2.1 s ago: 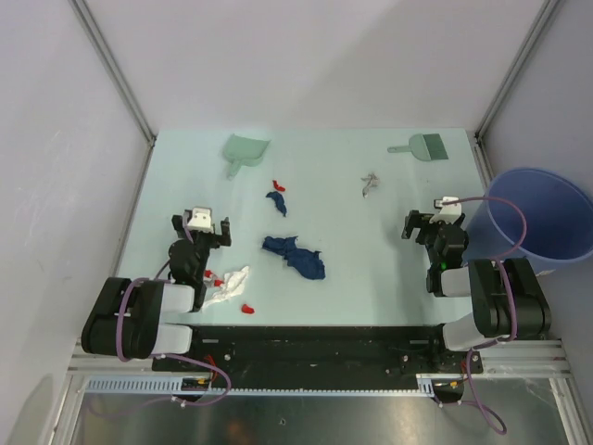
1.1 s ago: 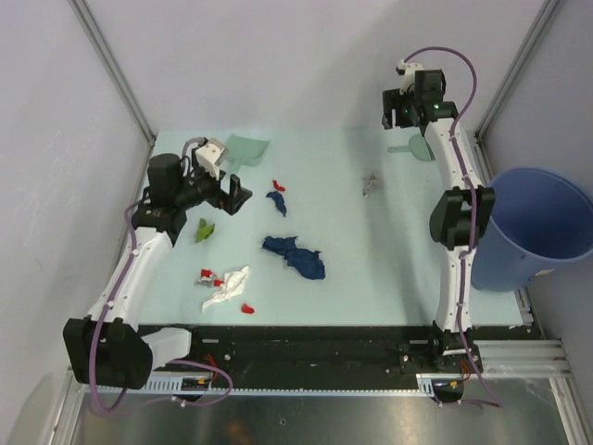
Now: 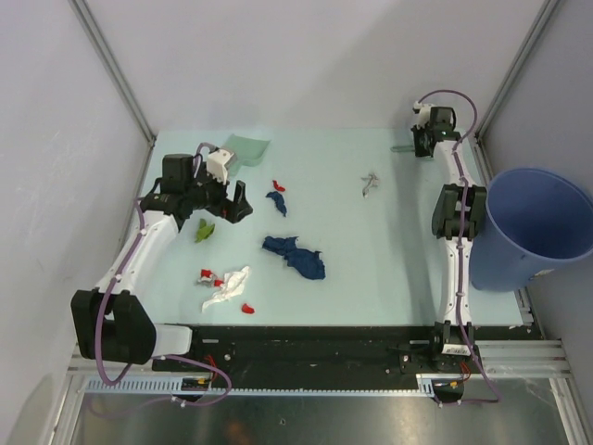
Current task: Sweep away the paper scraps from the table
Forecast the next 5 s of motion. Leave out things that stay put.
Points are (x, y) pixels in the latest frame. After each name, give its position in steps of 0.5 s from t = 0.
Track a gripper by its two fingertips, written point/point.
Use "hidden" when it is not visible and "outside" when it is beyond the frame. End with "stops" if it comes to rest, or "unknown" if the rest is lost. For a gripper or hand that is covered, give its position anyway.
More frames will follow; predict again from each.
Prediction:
green hand brush: (425, 146) (392, 157) (335, 173) (309, 190) (309, 190) (309, 190) (309, 190) hidden (309, 190) stops
green dustpan: (244, 153) (244, 153) (244, 153) (244, 153) (244, 153) (244, 153) (244, 153) (308, 169) (376, 217) (385, 247) (383, 248)
gray paper scrap: (370, 184) (365, 185) (338, 191) (330, 204) (330, 205) (330, 205) (330, 205) hidden (330, 205) hidden hidden
robot's left gripper: (228, 196)/(252, 209) (228, 195)/(251, 209) (233, 204)/(255, 222) (226, 204)/(248, 221) (221, 162)/(247, 171) (228, 160)/(247, 167) (236, 173)/(238, 174) (278, 164)/(283, 166) (353, 249)/(357, 253) (348, 254)/(370, 274) (346, 207)/(367, 235)
robot's right gripper: (415, 153)/(416, 153) (390, 169)/(390, 169) (331, 180)/(331, 180) (305, 202)/(306, 201) (300, 183)/(318, 169) (312, 204)/(332, 188) (324, 200)/(347, 184) (356, 196)/(388, 185) (408, 199)/(445, 198) (467, 188)/(508, 201) (479, 175)/(504, 183)

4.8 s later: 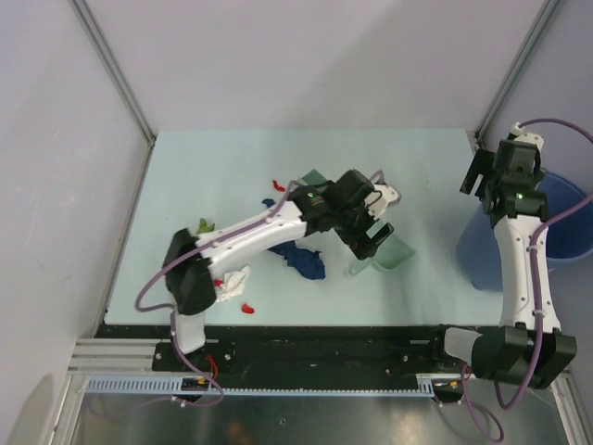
green hand brush: (309, 190) (309, 190) (309, 190) (309, 190) (309, 190) (309, 190) (306, 187) (295, 197) (297, 210) (314, 227) (287, 242)
blue bin: (528, 227) (528, 218) (469, 178) (436, 154) (428, 147) stops
gray paper scrap: hidden (330, 205) (330, 205) (330, 205) (330, 205) (330, 205) (327, 216) (327, 217) hidden hidden (327, 217)
robot's left gripper: (354, 228)/(374, 254) (292, 175)/(318, 197) (251, 173)/(278, 190) (263, 198)/(283, 214) (286, 199)/(299, 211) (290, 206)/(293, 208) (286, 205)/(286, 205) (273, 219)/(273, 219) (274, 232)/(274, 232) (258, 201)/(276, 227) (261, 197)/(271, 233)
robot's right gripper: (474, 185)/(510, 197) (484, 175)/(487, 176) (429, 141)/(429, 141) (375, 141)/(403, 129) (379, 132)/(415, 116) (360, 156)/(394, 138) (327, 201)/(349, 172) (305, 222)/(306, 188) (301, 222)/(296, 206) (303, 227)/(303, 224) (285, 245)/(285, 243)

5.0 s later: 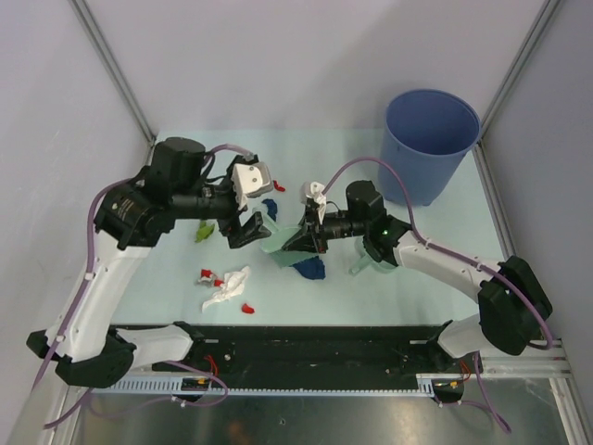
green hand brush: (284, 243) (273, 235) (248, 212) (240, 204) (238, 202) (237, 201) (236, 199) (230, 198) (198, 208) (179, 226) (236, 231)
green dustpan: (383, 248) (383, 248) (383, 248) (383, 248) (383, 248) (383, 248) (380, 248) (361, 254) (367, 254) (364, 259) (352, 287)
robot's left gripper: (261, 197)/(271, 232) (268, 227)/(269, 229) (250, 211)/(250, 212) (233, 198)/(234, 198) (232, 200)/(233, 201) (231, 200)/(232, 201) (230, 199)/(230, 200) (224, 197)/(225, 198) (195, 210)/(195, 211) (175, 224)/(176, 225) (233, 222)/(234, 223)
robot's right gripper: (283, 246)/(283, 243) (282, 249)/(282, 246) (297, 223)/(323, 209) (372, 183)/(401, 200) (358, 246)/(382, 268) (352, 262)/(368, 275) (369, 280)/(372, 281) (367, 290)/(370, 290) (358, 285)/(391, 282) (366, 291)/(375, 290) (369, 327)/(377, 324)

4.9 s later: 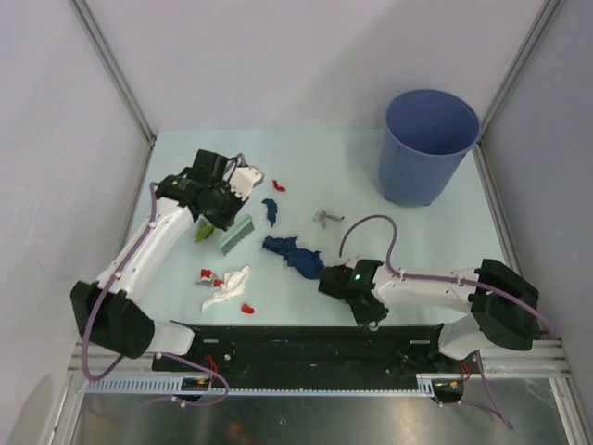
green hand brush: (233, 230) (267, 236) (283, 232) (238, 192) (213, 188) (218, 197) (221, 200) (221, 200) (221, 200) (221, 205) (220, 210)
green dustpan: (354, 286) (337, 290) (321, 267) (311, 259) (326, 195) (432, 90) (465, 88) (464, 79) (397, 51) (333, 216) (325, 245)
medium dark blue paper scrap: (280, 246) (288, 254) (294, 259) (284, 255) (269, 247) (251, 245) stops
large dark blue paper scrap: (307, 263) (310, 266) (310, 272) (304, 264) (313, 196) (428, 92) (460, 95) hidden hidden hidden hidden
robot's left gripper: (231, 222)/(231, 223) (266, 227)/(266, 227) (276, 223)/(276, 224) (236, 189)/(237, 190) (207, 184)/(208, 184) (213, 192)/(213, 192) (214, 196)/(215, 196) (214, 195)/(215, 196) (215, 195)/(215, 195) (216, 200)/(216, 201) (215, 205)/(216, 205)
robot's right gripper: (369, 322)/(376, 320) (357, 323)/(363, 318) (343, 300)/(349, 295) (337, 292)/(342, 286) (345, 237)/(352, 232) (428, 136)/(438, 133) (491, 126)/(496, 118) (500, 108)/(503, 100) (416, 100)/(427, 95) (353, 258)/(359, 254) (348, 278)/(355, 274)

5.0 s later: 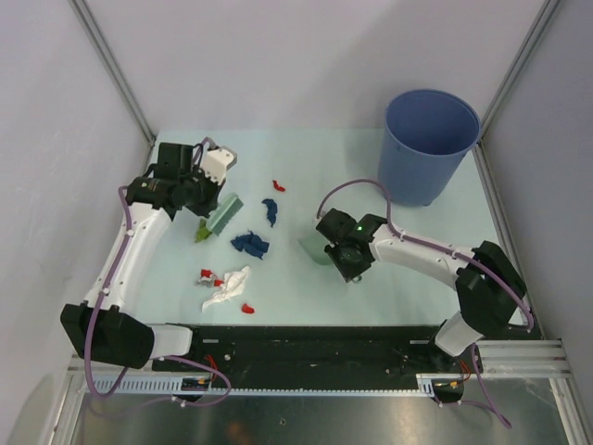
green hand brush: (220, 210) (236, 217) (285, 191) (307, 186) (316, 212) (288, 181) (235, 170) (226, 192) (225, 192) (226, 192) (222, 207)
green dustpan: (325, 247) (322, 252) (339, 249) (343, 238) (337, 228) (323, 227) (368, 129) (466, 67) (458, 80) (437, 49) (289, 174)
robot's left gripper: (215, 205)/(216, 205) (232, 208)/(233, 209) (278, 183)/(279, 184) (308, 182)/(309, 182) (316, 203)/(317, 203) (285, 175)/(285, 176) (228, 163)/(228, 163) (223, 188)/(223, 189) (222, 190)/(223, 190) (223, 190)/(223, 190) (219, 202)/(219, 202)
robot's right gripper: (348, 279)/(354, 275) (344, 285)/(350, 280) (361, 280)/(367, 276) (365, 266)/(371, 262) (357, 256)/(362, 252) (348, 256)/(354, 251) (378, 182)/(387, 178) (484, 113)/(492, 107) (494, 110)/(496, 103) (480, 90)/(486, 83) (320, 213)/(325, 205)

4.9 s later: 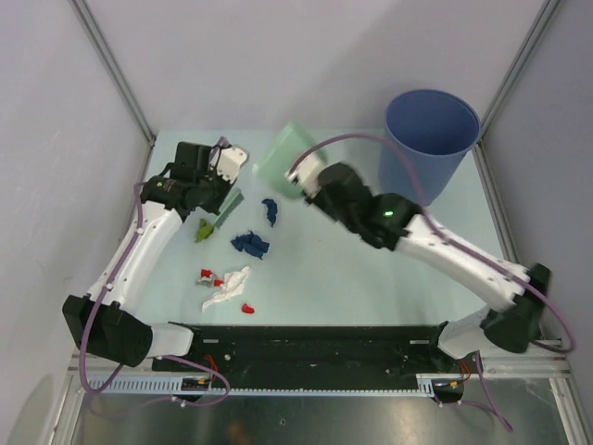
green hand brush: (222, 204) (218, 230) (252, 243) (223, 207) (210, 204) (208, 205) (213, 208) (225, 207) (240, 194) (256, 188) (266, 202)
green dustpan: (288, 163) (296, 266) (284, 258) (281, 253) (377, 122) (447, 86) (438, 76) (386, 88) (329, 183) (302, 238) (296, 231)
small dark blue paper scrap: (271, 211) (271, 211) (271, 211) (271, 211) (271, 211) (271, 211) (271, 211) (271, 211) (271, 211) (271, 211) (290, 239)
medium dark blue paper scrap: (250, 245) (250, 245) (278, 259) (277, 250) (360, 128) hidden hidden hidden hidden hidden hidden
robot's left gripper: (220, 200)/(221, 200) (218, 222)/(219, 223) (247, 230)/(247, 230) (218, 200)/(218, 201) (202, 199)/(203, 199) (204, 202)/(204, 202) (205, 202)/(206, 202) (223, 198)/(224, 198) (240, 174)/(240, 174) (254, 181)/(255, 181) (264, 194)/(265, 194)
robot's right gripper: (325, 197)/(331, 189) (331, 287)/(335, 281) (318, 280)/(322, 273) (315, 275)/(319, 269) (372, 169)/(380, 165) (470, 129)/(473, 122) (496, 101)/(498, 93) (389, 136)/(397, 130) (330, 245)/(336, 240) (333, 263)/(338, 257) (325, 254)/(329, 249)

